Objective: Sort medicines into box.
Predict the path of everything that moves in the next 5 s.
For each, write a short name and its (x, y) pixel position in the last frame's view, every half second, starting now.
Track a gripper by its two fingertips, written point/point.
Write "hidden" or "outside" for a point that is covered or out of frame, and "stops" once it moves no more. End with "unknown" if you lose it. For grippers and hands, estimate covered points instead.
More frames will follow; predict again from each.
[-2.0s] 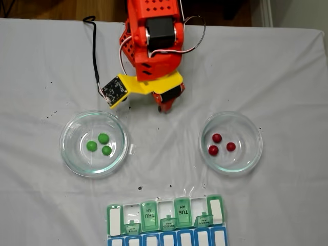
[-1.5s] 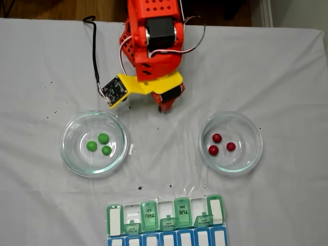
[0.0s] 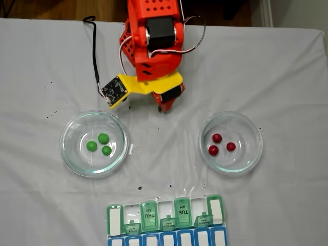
gripper: (156, 107)/(156, 107) (156, 107)/(156, 107) (167, 109)/(167, 109) (195, 118)/(195, 118) (234, 133)/(234, 133) (238, 134)/(238, 134) (228, 137)/(231, 140) (223, 136)/(230, 143) (223, 136)/(238, 153) (224, 139)/(237, 155) (223, 139)/(235, 154)

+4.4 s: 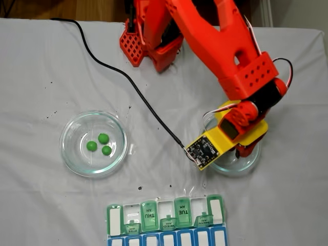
gripper: (223, 138)/(237, 155) (223, 138)/(235, 154) (223, 135)/(235, 150) (223, 136)/(234, 150) (219, 137)/(229, 152) (219, 137)/(227, 149) (219, 137)/(223, 143) (218, 131)/(221, 136) (233, 132)/(237, 137) (201, 179)/(204, 185) (199, 198)/(202, 204)

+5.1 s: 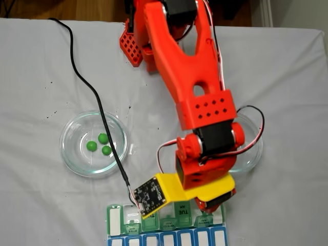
gripper: (199, 200)/(202, 206) (202, 210)/(205, 216) (199, 205)/(208, 222) (220, 155)/(221, 156) (220, 137)/(227, 141) (211, 133)/(224, 140) (207, 134)/(223, 143) (203, 133)/(219, 143) (205, 132)/(210, 135) (216, 133)/(221, 136) (210, 173)/(215, 178)

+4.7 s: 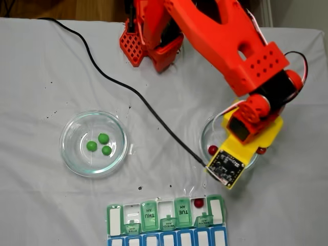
gripper: (232, 142)/(237, 146) (184, 181)/(187, 187) (161, 201)/(163, 207) (166, 208)/(168, 214) (165, 213)/(169, 223) (174, 205)/(176, 208) (222, 153)/(222, 153) (209, 144)/(220, 153) (205, 152)/(217, 163) (202, 148)/(214, 158) (202, 150)/(213, 161)

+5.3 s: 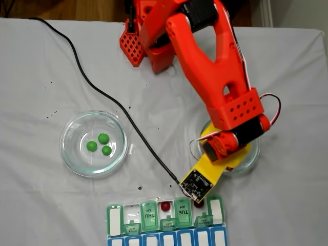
gripper: (199, 154)/(210, 166) (195, 155)/(205, 166) (194, 155)/(200, 161) (204, 156)/(208, 161) (220, 158)/(225, 164) (147, 189)/(150, 197) (125, 197)/(128, 204) (123, 213)/(125, 221) (127, 198)/(132, 212) (92, 180)/(93, 181) (102, 166)/(102, 166)

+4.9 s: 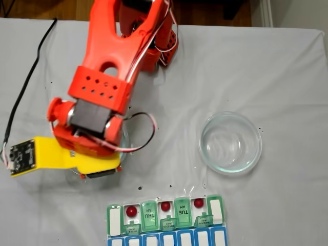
gripper: (102, 163)/(102, 163) (98, 151)/(98, 151) (103, 139)/(102, 148) (101, 132)/(94, 145) (104, 134)/(95, 148) (107, 135)/(97, 152) (110, 145)/(97, 163) (112, 145)/(103, 158) (112, 144)/(105, 156) (112, 139)/(105, 152) (112, 138)/(103, 154)

